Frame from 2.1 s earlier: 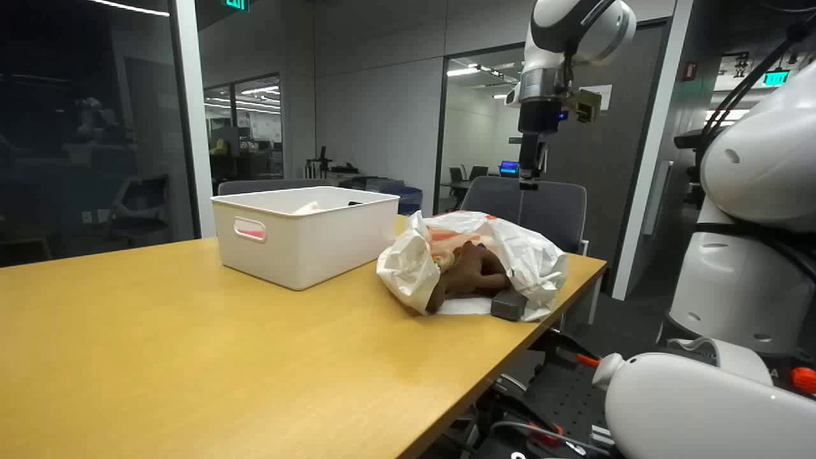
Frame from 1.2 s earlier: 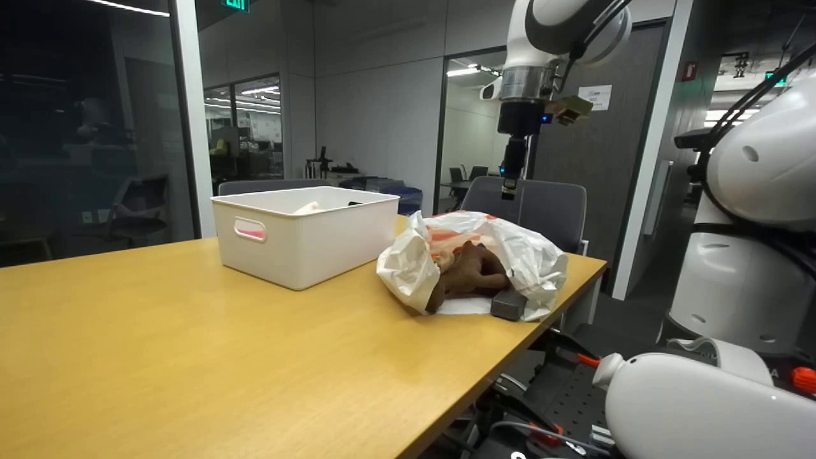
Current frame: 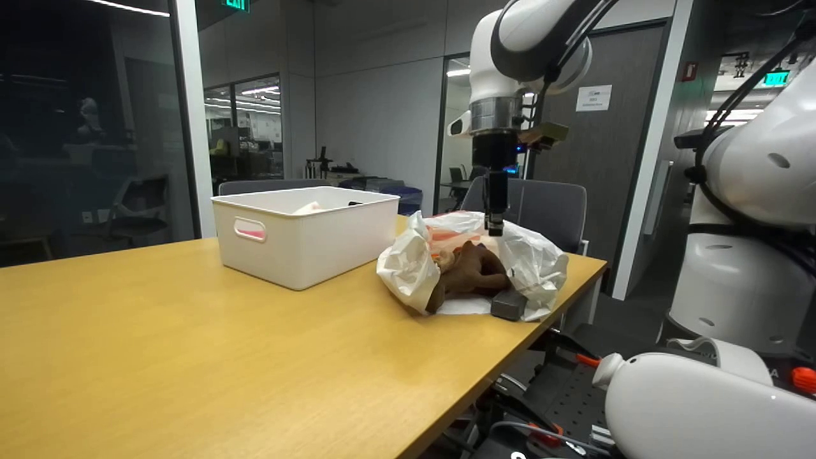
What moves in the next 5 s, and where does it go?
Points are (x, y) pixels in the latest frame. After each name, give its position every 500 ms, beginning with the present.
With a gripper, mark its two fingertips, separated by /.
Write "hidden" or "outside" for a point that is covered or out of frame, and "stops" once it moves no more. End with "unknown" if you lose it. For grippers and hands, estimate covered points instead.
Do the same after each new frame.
brown plush moose: (467, 273) (468, 275) (469, 277) (471, 276) (474, 272) (471, 243) (465, 207) (435, 178) (373, 169) (339, 169) (321, 176)
gripper: (490, 230)/(495, 237) (482, 260)/(481, 273) (483, 277)/(478, 294) (480, 287)/(477, 294) (486, 282)/(486, 282) (513, 255)/(513, 255) (504, 209)/(504, 209) (440, 183)/(440, 183) (386, 172)/(386, 172) (355, 167)/(355, 167) (340, 167)/(336, 177)

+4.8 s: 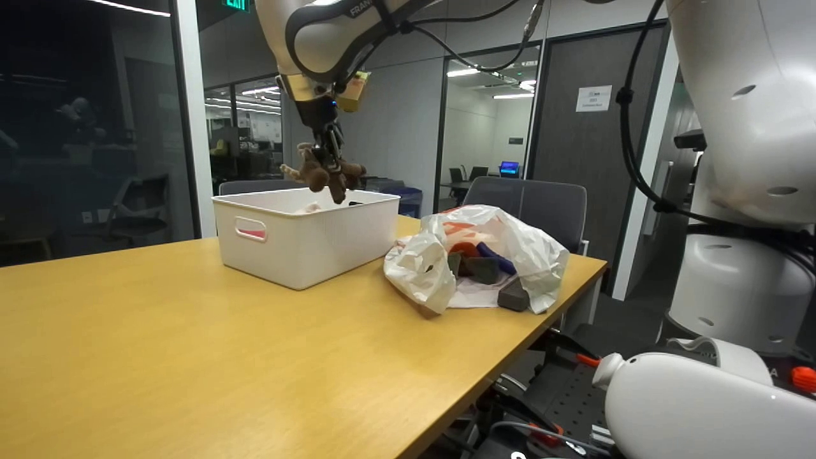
brown plush moose: (324, 172) (317, 182) (310, 192) (303, 201) stops
red plush radish with green leaves: (468, 260) (468, 260) (468, 260) (468, 260) (468, 260) (468, 260) (469, 261) (471, 264) (472, 268) (474, 271) (474, 222)
gripper: (340, 167)/(338, 173) (357, 169)/(351, 185) (412, 199)/(402, 207) (484, 219)/(473, 222) (497, 261)/(482, 268) (489, 256)/(468, 266) (473, 257)/(451, 272) (463, 259)/(453, 269) (461, 268)/(460, 270) (469, 268)/(467, 269) (477, 213)/(476, 214)

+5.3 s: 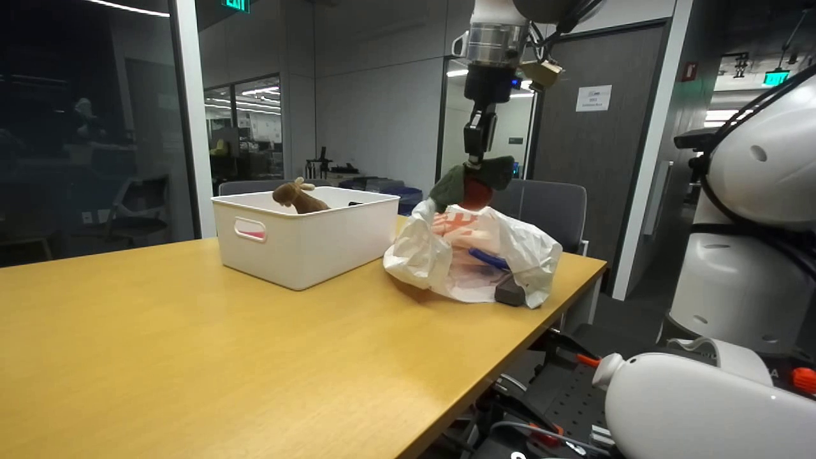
red plush radish with green leaves: (473, 186) (421, 159) (380, 151) (359, 161) (354, 183) (348, 206) stops
gripper: (473, 172)/(473, 173) (422, 139)/(421, 141) (380, 129)/(380, 131) (360, 143)/(359, 149) (370, 148)/(362, 169) (417, 176)/(405, 197) (498, 211)/(490, 225) (492, 254)/(481, 260) (463, 260)/(443, 268) (454, 257)/(433, 272) (452, 253)/(432, 272)

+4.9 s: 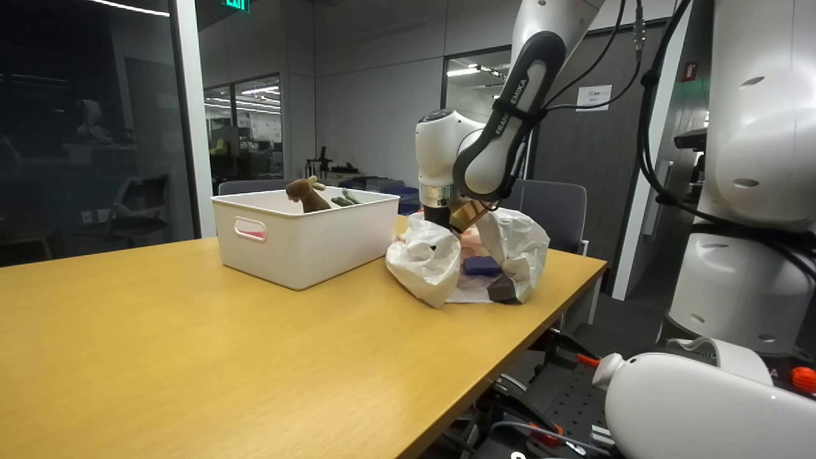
white plastic bag: (468, 256) (464, 255) (460, 253) (461, 253) (471, 252) (479, 259) (486, 269) (490, 278) (488, 283) (488, 283) (491, 275)
blue block: (482, 265) (479, 264) (476, 263) (477, 264) (486, 268) (495, 278) (505, 289) (510, 297) stops
dark gray block: (502, 289) (494, 288) (485, 286) (487, 288) (499, 294) (513, 309) (527, 327) (537, 339) stops
gripper: (452, 252)/(432, 270) (449, 256)/(429, 275) (441, 252)/(427, 265) (442, 253)/(428, 266) (455, 252)/(441, 264) (471, 242)/(458, 253) (493, 253)/(479, 262) (488, 260)/(472, 269) (474, 281)/(457, 289) (469, 288)/(459, 293) (479, 267)/(472, 272)

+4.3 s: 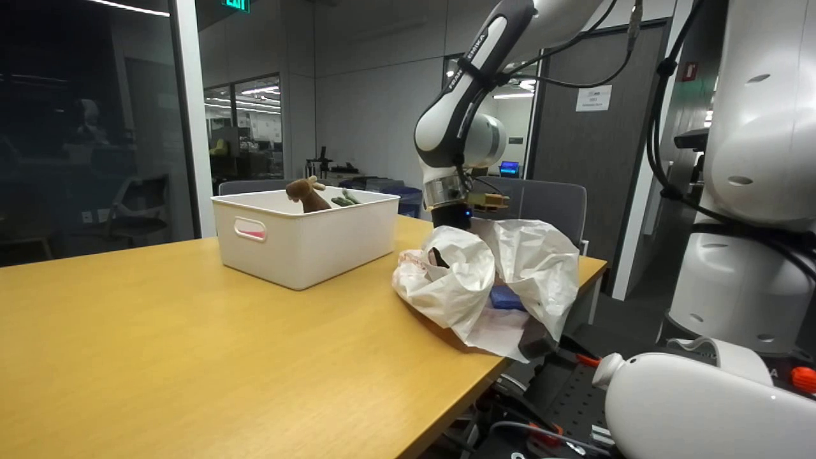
yellow tub with orange lid: hidden hidden (493, 247) (485, 225) (485, 188) (506, 172) (516, 190) (510, 171) (429, 161) (350, 183) (323, 185)
white plastic bag: (487, 286) (490, 277) (493, 269) (491, 268) (480, 252) (467, 245) (468, 267) (471, 277) stops
blue block: (509, 297) (510, 296) (511, 296) (509, 296) (502, 295) hidden (466, 293) stops
dark gray block: (537, 339) (539, 336) (541, 333) (534, 331) (519, 323) (507, 324) (505, 329) stops
gripper: (470, 289)/(459, 295) (471, 273)/(462, 280) (501, 253)/(500, 252) (494, 236)/(504, 229) (476, 192)/(490, 186) (500, 180)/(524, 164) (525, 212)/(549, 188) (513, 188)/(539, 162) (431, 167)/(450, 153) (348, 192)/(354, 194) (332, 183)/(329, 192)

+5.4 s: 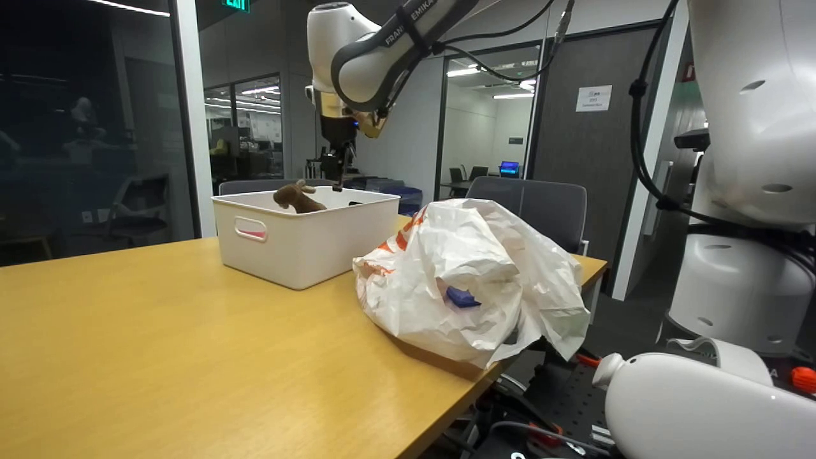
blue block: (464, 297) (464, 297) (464, 297) (464, 297) (464, 297) hidden hidden hidden (482, 288) stops
dark gray block: (506, 330) (506, 330) (506, 330) (506, 330) (506, 330) (505, 330) (503, 329) (499, 326) (484, 313) stops
gripper: (347, 172)/(338, 190) (373, 167)/(360, 187) (430, 170)/(418, 190) (474, 164)/(469, 178) (486, 181)/(499, 193) (459, 204)/(481, 216) (449, 231)/(460, 238) (434, 239)/(434, 240) (437, 227)/(435, 229) (444, 228)/(439, 238) (449, 211)/(438, 227)

